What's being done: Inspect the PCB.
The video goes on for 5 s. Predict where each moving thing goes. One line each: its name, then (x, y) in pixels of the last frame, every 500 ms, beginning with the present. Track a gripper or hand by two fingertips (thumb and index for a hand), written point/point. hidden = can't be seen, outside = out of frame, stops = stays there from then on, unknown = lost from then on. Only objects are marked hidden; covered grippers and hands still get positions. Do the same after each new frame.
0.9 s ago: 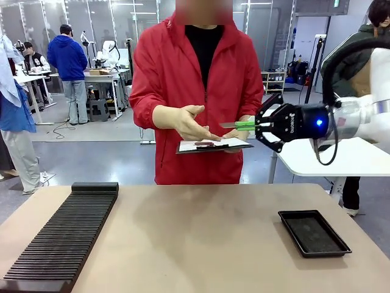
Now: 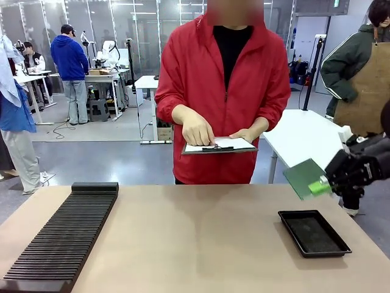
green circuit board: (307, 179) (317, 198) (316, 197) (316, 209) (314, 219) (307, 222) (305, 223) (304, 224) (308, 226) (307, 231) (307, 231)
black clipboard with paper: (219, 145) (217, 139) (215, 134) (212, 136) (204, 137) (203, 137) (200, 140) (195, 140) (192, 143) (199, 146) (198, 146)
dark red pen: (207, 144) (206, 137) (209, 112) (203, 116) (197, 115) (193, 116) (191, 117) (177, 118) (154, 117) (165, 114) (166, 116)
black gripper with green fingertips: (310, 187)/(313, 193) (321, 207)/(324, 212) (320, 206)/(323, 212) (320, 218)/(323, 224) (318, 228)/(321, 233) (309, 230)/(313, 236) (306, 231)/(310, 236) (303, 230)/(310, 237) (303, 222)/(322, 236) (305, 213)/(333, 227) (305, 213)/(335, 227)
hand on the left: (208, 141)/(214, 143) (210, 132)/(214, 136) (213, 116)/(214, 121) (205, 119)/(207, 124) (199, 119)/(204, 124) (194, 120)/(197, 124) (193, 120)/(196, 125) (178, 121)/(181, 126) (158, 115)/(159, 123) (170, 115)/(171, 121) (172, 115)/(172, 122)
hand on the right: (230, 136)/(232, 147) (229, 132)/(229, 142) (229, 130)/(225, 137) (224, 131)/(222, 140) (217, 130)/(216, 140) (215, 129)/(215, 140) (211, 130)/(211, 142) (203, 131)/(204, 145) (200, 133)/(204, 146) (205, 135)/(207, 147) (208, 136)/(211, 149)

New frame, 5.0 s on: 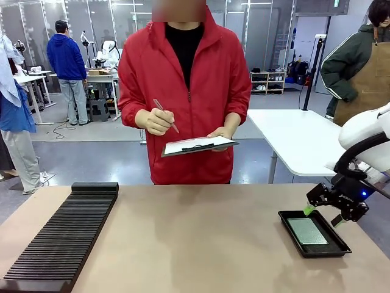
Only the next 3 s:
black clipboard with paper: (198, 146) (195, 142) (198, 141) (199, 141) (191, 136) (175, 127) (173, 125)
dark red pen: (166, 116) (169, 116) (173, 118) (177, 119) (171, 117) (165, 115) (169, 116)
black gripper with green fingertips: (305, 213)/(335, 227) (305, 213)/(335, 227) (307, 211)/(335, 225) (339, 184)/(362, 210) outside outside outside
hand on the left: (172, 115)/(172, 122) (174, 114)/(175, 120) (176, 114)/(181, 121) (180, 116)/(186, 122) (172, 114)/(177, 122) (163, 114)/(170, 115) (166, 116)/(172, 115)
hand on the right: (208, 136)/(211, 149) (209, 133)/(211, 145) (213, 133)/(214, 146) (214, 133)/(216, 146) (207, 130)/(207, 139) (197, 125)/(190, 132) (195, 122)/(185, 132)

